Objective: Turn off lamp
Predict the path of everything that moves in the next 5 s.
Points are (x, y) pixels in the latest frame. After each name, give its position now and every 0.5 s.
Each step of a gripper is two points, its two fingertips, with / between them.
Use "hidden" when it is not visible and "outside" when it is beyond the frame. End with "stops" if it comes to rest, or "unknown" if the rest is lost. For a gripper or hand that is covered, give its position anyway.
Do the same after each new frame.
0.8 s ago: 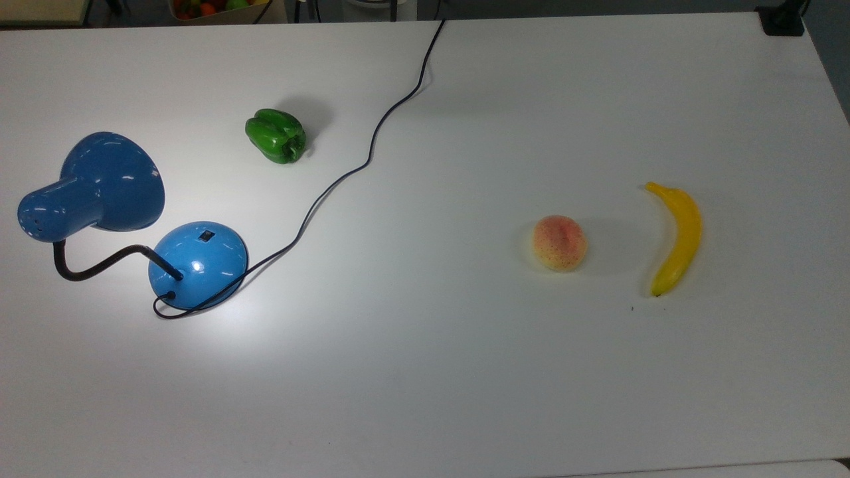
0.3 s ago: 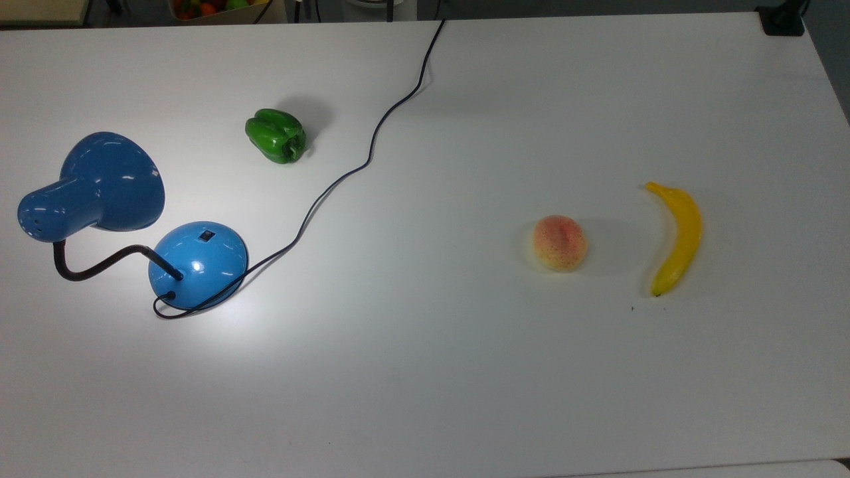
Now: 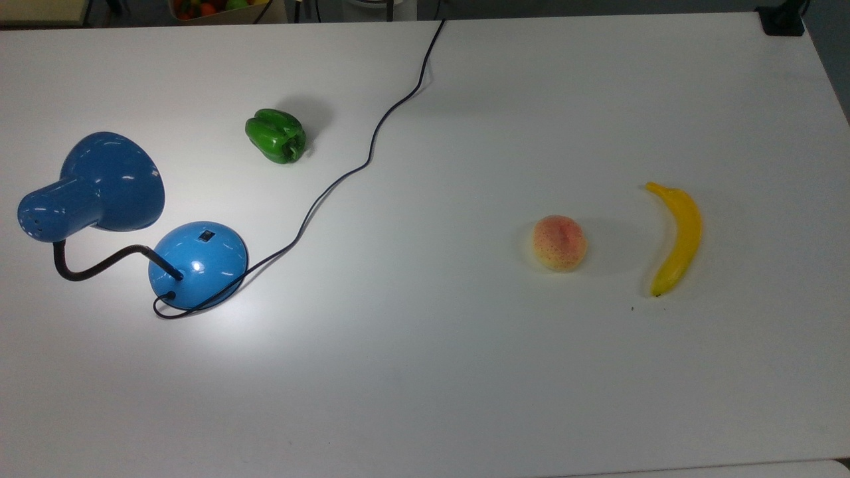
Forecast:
gripper: (312, 13)/(387, 14) (331, 17)/(369, 17) (350, 19)/(351, 19) (333, 42)/(334, 42) (296, 108)/(296, 108) (268, 161)/(268, 161) (235, 185)/(235, 185) (215, 212)/(215, 213) (207, 228)/(207, 228) (205, 235)/(206, 235) (207, 235)/(207, 235)

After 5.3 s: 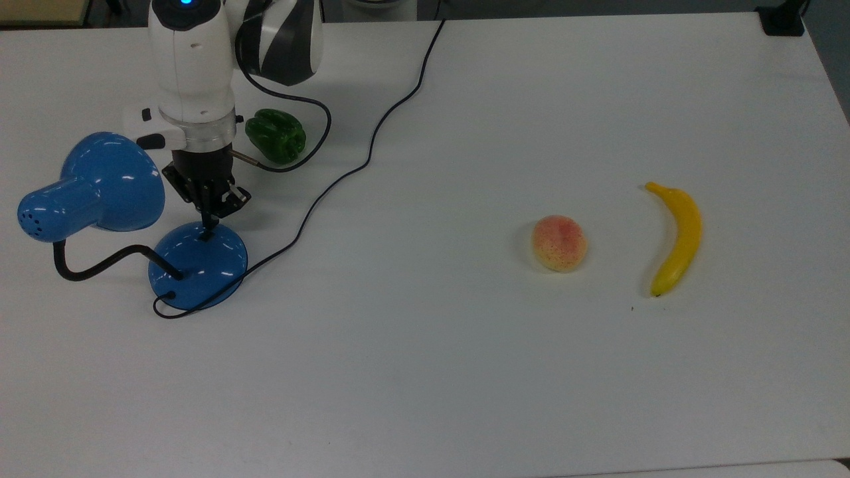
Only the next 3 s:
gripper: (211, 230)/(211, 231) (222, 218)/(222, 218) (285, 179)/(285, 179) (337, 106)/(338, 106) (361, 45)/(364, 45) (315, 19)/(366, 21) outside

